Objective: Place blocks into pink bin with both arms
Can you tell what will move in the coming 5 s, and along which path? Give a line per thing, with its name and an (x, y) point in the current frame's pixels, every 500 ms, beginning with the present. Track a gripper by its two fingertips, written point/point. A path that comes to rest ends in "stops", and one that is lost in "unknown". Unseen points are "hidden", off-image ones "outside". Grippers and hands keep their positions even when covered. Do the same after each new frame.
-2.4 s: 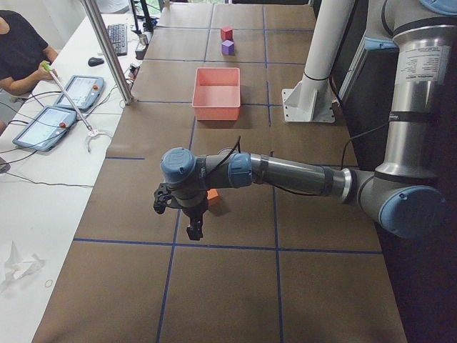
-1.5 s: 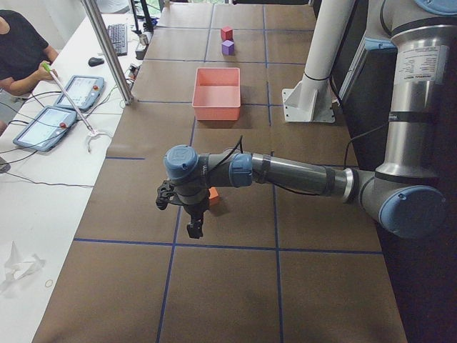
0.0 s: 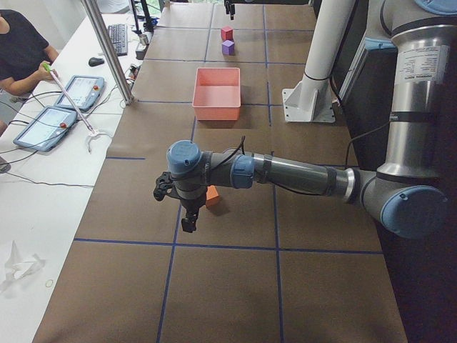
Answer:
red cube: (226, 34) (226, 34) (225, 33) (222, 33) (219, 32) (215, 35) (210, 50) (210, 65) (209, 79) (208, 92) (208, 94)
robot's left gripper: (194, 229)/(202, 205) (193, 227)/(202, 203) (193, 222)/(202, 198) (193, 221)/(202, 197) (193, 211)/(202, 188) (197, 192)/(204, 171) (201, 174)/(205, 156) (212, 162)/(209, 145) (217, 161)/(211, 146) (222, 163)/(215, 148) (223, 168)/(216, 154)
robot's right gripper: (233, 21)/(229, 15) (231, 29)/(226, 23) (231, 33)/(226, 27) (231, 36)/(227, 32) (228, 34)/(224, 31) (216, 36)/(215, 34) (212, 52)/(213, 50) (212, 68)/(214, 66) (214, 79)/(217, 74) (213, 79)/(217, 73) (209, 75)/(214, 69)

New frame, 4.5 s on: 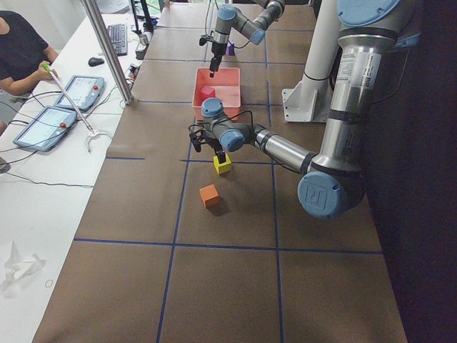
purple cube: (228, 48) (228, 48) (228, 48) (228, 48) (228, 48) (228, 48) hidden hidden hidden hidden (217, 65)
yellow cube: (222, 164) (222, 162) (222, 159) (221, 157) (215, 125) (209, 91) (208, 88) (211, 103) hidden hidden hidden
robot's left gripper: (222, 163)/(215, 149) (223, 168)/(216, 154) (225, 169)/(219, 156) (223, 160)/(219, 151) (208, 124)/(205, 116) (205, 87)/(203, 78) (214, 84)/(212, 75) (215, 86)/(212, 70) (216, 92)/(214, 75) (206, 121)/(209, 105) (200, 156)/(206, 140)
robot's right gripper: (212, 78)/(217, 73) (209, 74)/(213, 69) (202, 55)/(208, 50) (211, 44)/(214, 37) (223, 41)/(227, 33) (226, 44)/(232, 37) (227, 49)/(233, 41) (227, 51)/(232, 45) (224, 51)/(227, 46) (212, 50)/(216, 47) (220, 70)/(224, 67)

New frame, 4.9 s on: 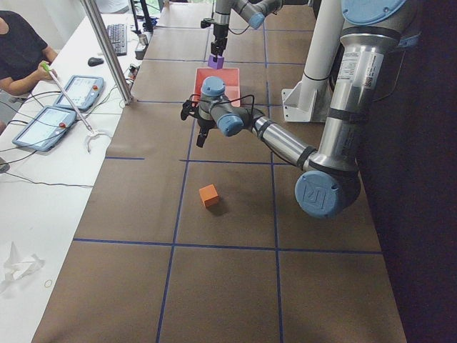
purple cube: (216, 62) (219, 75) (223, 88) (225, 97) stops
orange cube: (209, 195) (209, 195) (209, 195) (209, 195) (209, 196) (208, 196) (204, 171) (199, 144) (201, 126) (209, 112) (216, 99)
robot's left gripper: (201, 148)/(207, 132) (201, 180)/(205, 163) (210, 195)/(205, 177) (213, 200)/(206, 183) (212, 205)/(206, 188) (214, 205)/(208, 188) (213, 202)/(209, 190) (198, 166)/(196, 156) (209, 103)/(207, 93) (224, 93)/(222, 79) (223, 97)/(220, 80)
robot's right gripper: (217, 64)/(221, 61) (223, 82)/(228, 78) (211, 69)/(218, 63) (204, 40)/(209, 35) (207, 21)/(211, 17) (209, 19)/(212, 15) (210, 18)/(213, 14) (212, 17)/(216, 13) stops

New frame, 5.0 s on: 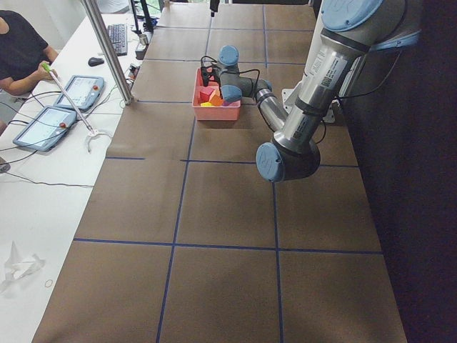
robot's left gripper: (222, 97)/(219, 81) (214, 105)/(211, 87) (210, 131)/(211, 112) (202, 165)/(209, 145) (196, 202)/(208, 182) (205, 224)/(217, 202) (215, 230)/(225, 207) (219, 227)/(227, 203) (222, 224)/(227, 199) stops
robot's right gripper: (214, 18)/(217, 13) (213, 14)/(216, 10) (212, 5)/(215, 0) outside outside outside outside outside outside stops

